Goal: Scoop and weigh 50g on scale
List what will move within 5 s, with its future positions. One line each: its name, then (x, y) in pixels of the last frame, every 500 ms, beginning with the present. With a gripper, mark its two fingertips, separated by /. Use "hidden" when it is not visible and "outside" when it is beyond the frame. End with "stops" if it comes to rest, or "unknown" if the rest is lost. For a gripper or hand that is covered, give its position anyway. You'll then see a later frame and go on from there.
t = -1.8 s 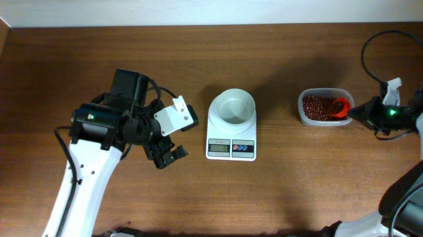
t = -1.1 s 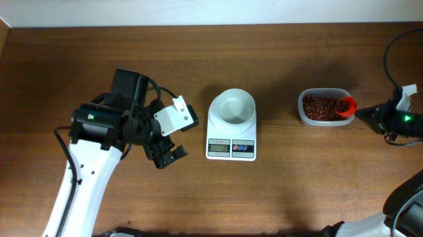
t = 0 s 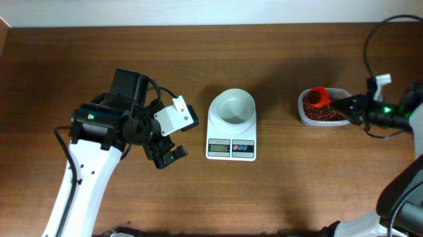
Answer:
red measuring scoop: (324, 99) (298, 100) (271, 100) (254, 101) (250, 102) (247, 102) (247, 99) (247, 99) (247, 100) (245, 99) (242, 97)
robot's right gripper: (330, 104)/(330, 104) (290, 104)/(290, 104) (273, 103)/(273, 103) (260, 102)/(260, 102) (254, 104)/(254, 104) (250, 106)/(250, 106) (253, 101)/(253, 101) (248, 106)/(248, 106) (250, 103)/(251, 103) (250, 105)/(250, 105) (246, 103)/(246, 103)

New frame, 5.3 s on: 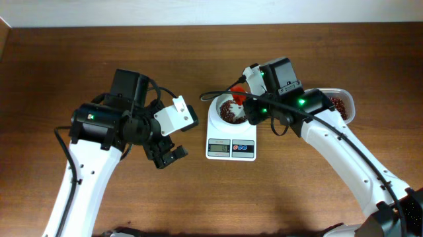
red measuring scoop: (242, 97) (245, 98) (265, 91) hidden hidden (324, 109) (325, 110) (327, 110) (331, 111) (332, 109) (332, 106)
robot's right gripper: (246, 104)/(246, 104) (250, 106)/(250, 105) (269, 96)/(269, 96) (331, 105)/(331, 105) (323, 115)/(323, 115) (318, 113)/(318, 113) (320, 113)/(320, 113) (325, 114)/(325, 114) (332, 115)/(332, 115) (339, 113)/(340, 113) (341, 111)/(341, 111)

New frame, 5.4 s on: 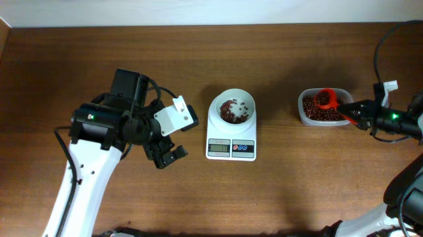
red measuring scoop: (332, 103) (319, 100) (287, 101) (264, 104) (261, 104) (259, 105) (253, 107) (254, 108) (255, 106) (252, 105) (249, 104)
robot's right gripper: (338, 108)/(338, 108) (331, 104)/(331, 104) (288, 107)/(288, 107) (271, 109)/(271, 109) (271, 108)/(271, 108) (271, 108)/(271, 108) (258, 110)/(259, 110) (261, 110)/(261, 110) (263, 108)/(263, 108) (258, 110)/(258, 110) (252, 110)/(252, 110)

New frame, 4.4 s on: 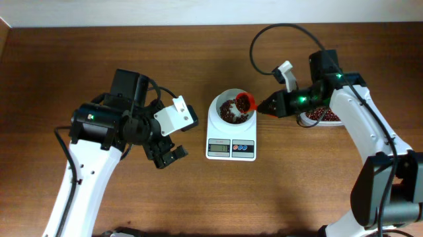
red measuring scoop: (252, 105) (250, 104) (247, 104) (244, 104) (245, 103) (244, 104) (243, 104) (244, 104) (247, 105) (246, 105) (243, 105)
robot's right gripper: (259, 108)/(259, 108) (252, 112)/(252, 112) (251, 109)/(251, 109) stops

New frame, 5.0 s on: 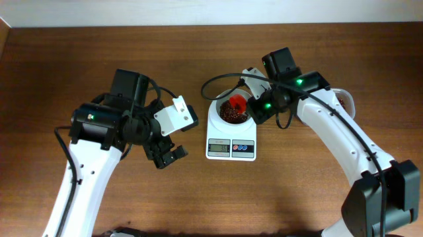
red measuring scoop: (243, 105) (245, 104) (245, 104) (259, 93) (316, 79) hidden (341, 111) hidden hidden hidden (330, 109)
robot's right gripper: (249, 110)/(249, 110) (251, 110)/(251, 110) (251, 110)/(251, 110) (251, 106)/(251, 106) (330, 91)/(331, 91) (338, 107)/(338, 107) (342, 110)/(342, 110) (336, 108)/(336, 108) (320, 110)/(320, 110) (320, 111)/(320, 111) (338, 113)/(338, 113)

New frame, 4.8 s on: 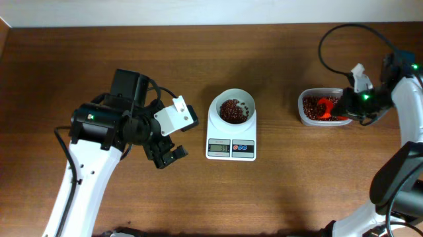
red measuring scoop: (330, 110) (330, 107) (323, 104) (294, 101) (264, 99) (248, 98) (250, 96) (250, 95) (247, 96) stops
robot's right gripper: (332, 112)/(332, 112) (341, 112)/(341, 112) (328, 105)/(328, 105) (281, 104)/(281, 104) (254, 106)/(254, 106) (256, 101)/(257, 101) (258, 98)/(258, 98) (253, 102)/(253, 102) stops

